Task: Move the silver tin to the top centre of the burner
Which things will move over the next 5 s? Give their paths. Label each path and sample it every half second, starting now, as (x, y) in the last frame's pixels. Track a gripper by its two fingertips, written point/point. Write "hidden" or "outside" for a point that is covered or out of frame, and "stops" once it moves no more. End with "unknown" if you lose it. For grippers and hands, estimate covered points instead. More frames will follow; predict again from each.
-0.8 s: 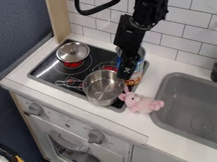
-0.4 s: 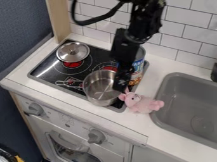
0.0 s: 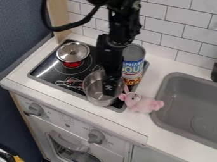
silver pot with handle: (102, 88) (102, 88) (104, 86) (108, 83) (109, 79) (108, 74) (101, 60) (98, 48) (102, 49) (105, 51) (106, 53)
blue alphabet soup can: (130, 65) (130, 65) (132, 64) (137, 64) (141, 63) (144, 64) stops
black robot gripper: (108, 95)/(111, 82) (107, 105)/(110, 91) (107, 110)/(110, 97) (108, 107)/(110, 97) (107, 101)/(109, 94) (105, 92)/(106, 86) (101, 78)/(102, 73) (102, 68)/(103, 62) (106, 66)/(107, 61) (110, 67)/(110, 62) (110, 68)/(111, 63)

